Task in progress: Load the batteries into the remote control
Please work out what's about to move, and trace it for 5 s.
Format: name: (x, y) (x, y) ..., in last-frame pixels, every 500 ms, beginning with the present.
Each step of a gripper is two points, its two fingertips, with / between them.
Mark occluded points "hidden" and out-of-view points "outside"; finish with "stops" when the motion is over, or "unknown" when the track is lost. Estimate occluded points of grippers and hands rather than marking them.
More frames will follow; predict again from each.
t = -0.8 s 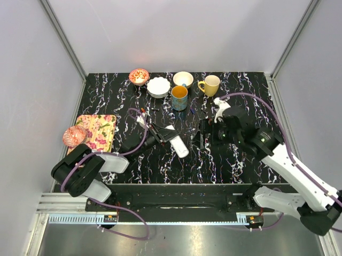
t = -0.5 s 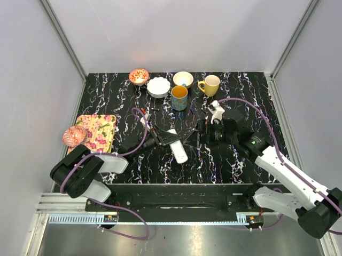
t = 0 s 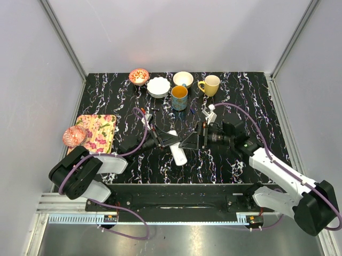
white remote control: (177, 148) (177, 148) (177, 148) (178, 148) (179, 149) (181, 148) (209, 133) (224, 130) (220, 131) (218, 132) (215, 131)
robot's left gripper: (181, 139)/(181, 138) (181, 139)/(181, 138) (182, 139)/(181, 138) (182, 140)/(182, 139) (183, 141)/(183, 140) (179, 137)/(179, 132) (154, 128)/(157, 124) (144, 140)/(153, 135) (147, 144)/(156, 139) stops
robot's right gripper: (180, 145)/(187, 146) (179, 153)/(184, 153) (177, 154)/(181, 156) (176, 154)/(180, 156) (177, 154)/(177, 154) (180, 154)/(181, 155) (219, 134)/(221, 134) (229, 135)/(231, 134) (223, 137)/(225, 136) (217, 140)/(224, 137) (199, 138)/(213, 136)

